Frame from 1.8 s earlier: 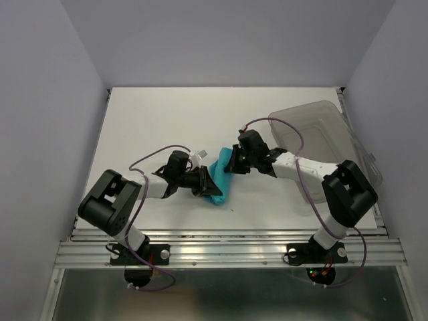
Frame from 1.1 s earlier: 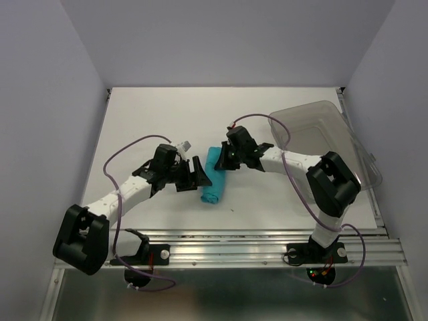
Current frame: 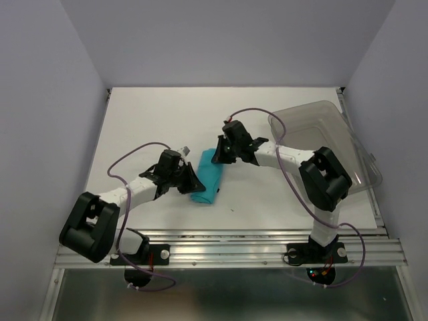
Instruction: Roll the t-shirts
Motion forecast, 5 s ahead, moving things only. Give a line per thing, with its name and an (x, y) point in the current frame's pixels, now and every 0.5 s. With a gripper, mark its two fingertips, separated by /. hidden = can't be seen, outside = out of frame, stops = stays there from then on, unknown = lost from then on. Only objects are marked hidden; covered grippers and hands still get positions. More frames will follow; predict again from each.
clear plastic bin: (323, 151) (323, 151) (323, 151) (323, 151) (323, 151) (323, 151) (323, 151) (323, 151) (322, 151) (313, 150) (305, 148)
robot's left gripper: (204, 188)/(204, 188) (201, 185)/(201, 185) (199, 179)/(199, 179) (198, 190)/(198, 190) (197, 180)/(197, 180) (200, 187)/(200, 187) (193, 167)/(193, 167) (182, 156)/(182, 156) (182, 157)/(182, 157) (182, 157)/(182, 157) (184, 160)/(186, 160)
robot's right gripper: (212, 160)/(212, 160) (219, 164)/(219, 164) (215, 156)/(215, 156) (220, 158)/(220, 158) (224, 160)/(224, 160) (230, 158)/(230, 158) (253, 129)/(273, 133) (275, 124)/(295, 130) (258, 114)/(276, 119) (240, 122)/(257, 126) (236, 129)/(254, 130)

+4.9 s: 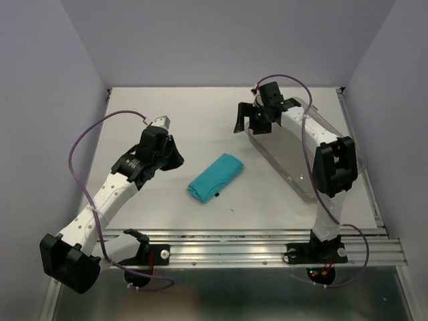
teal rolled t-shirt: (215, 178) (215, 178) (217, 181) (216, 186) (217, 185) (217, 185) (218, 185) (217, 181) (216, 181) (212, 181) (205, 180)
robot's left gripper: (183, 159)/(183, 159) (180, 175)/(186, 171) (180, 186)/(185, 182) (181, 195)/(193, 185) (186, 207)/(196, 195) (191, 205)/(199, 193) (197, 198)/(197, 198) (195, 190)/(195, 190) (194, 190)/(194, 190) (191, 189)/(191, 189) (181, 188)/(181, 188)
robot's right gripper: (234, 132)/(252, 133) (216, 155)/(233, 151) (220, 175)/(235, 172) (219, 181)/(236, 180) (223, 172)/(242, 171) (228, 169)/(248, 168) (236, 164)/(254, 165) (234, 176)/(252, 179) (232, 177)/(247, 182) (226, 178)/(242, 181) (244, 132)/(265, 135)

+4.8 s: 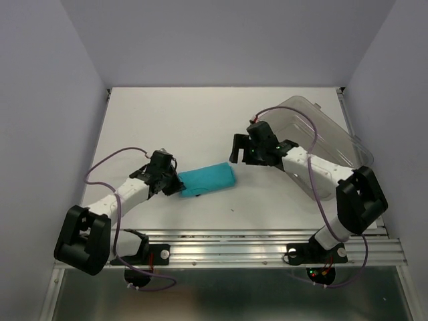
teal rolled t-shirt: (206, 180) (204, 180) (203, 181) (203, 180) (201, 179) (198, 178) (197, 178) (197, 177) (212, 146) (247, 120) (273, 138)
clear plastic bin: (310, 146) (310, 146) (298, 147) (292, 147) stops
robot's left gripper: (183, 187)/(183, 187) (180, 189)/(180, 189) (180, 188)/(180, 188) (181, 187)/(181, 187) (177, 185)/(177, 185) (174, 183)/(174, 183) (174, 183)/(174, 183) (174, 183)/(174, 183) (181, 147)/(181, 147) (227, 111)/(227, 111) (261, 130)/(261, 130)
robot's right gripper: (232, 158)/(251, 160) (250, 126)/(270, 130) (224, 138)/(243, 137) (229, 138)/(249, 136) (217, 174)/(236, 174) (213, 174)/(232, 177) (210, 177)/(224, 180) (214, 178)/(217, 178) (221, 154)/(224, 154) (265, 131)/(268, 132) (290, 155)/(294, 156)

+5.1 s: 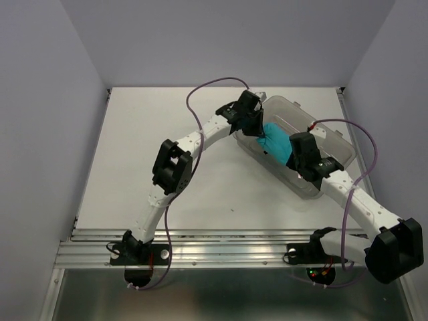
teal rolled t-shirt: (277, 143) (278, 153) (277, 156) (276, 159) (275, 161) (272, 153) (270, 145) (265, 138) (264, 137) (262, 136) (259, 135)
robot's left gripper: (263, 135)/(263, 135) (263, 142)/(263, 142) (261, 150)/(261, 150) (261, 151)/(261, 151) (261, 151)/(261, 151) (260, 151)/(260, 151) (253, 146)/(253, 146) (249, 142)/(249, 142) (248, 144)/(249, 144) (246, 145)/(252, 145) (244, 139)/(251, 138)
robot's right gripper: (293, 159)/(296, 160) (294, 168)/(297, 170) (289, 178)/(292, 179) (289, 178)/(292, 180) (289, 179)/(292, 180) (290, 177)/(293, 178) (294, 146)/(297, 147) (283, 138)/(286, 138) (276, 132)/(279, 132) (270, 127)/(279, 126) (271, 115)/(286, 114)

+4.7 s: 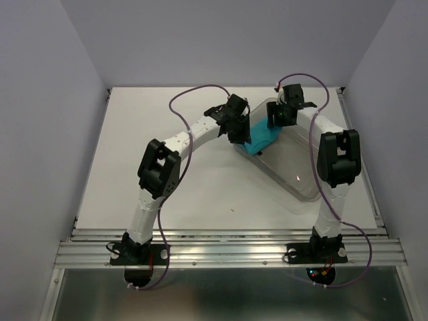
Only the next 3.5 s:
robot's left gripper: (245, 143)/(251, 143) (244, 137)/(249, 137) (229, 123)/(231, 123) (215, 128)/(217, 128) (214, 127)/(216, 127) (213, 135)/(214, 134) (199, 135)/(201, 135) (174, 135)/(179, 134)
robot's right gripper: (268, 126)/(280, 124) (278, 113)/(286, 113) (279, 140)/(281, 141) (275, 132)/(277, 132) (277, 134)/(280, 134) (277, 150)/(279, 150) (285, 137)/(307, 144) (294, 133)/(317, 140)

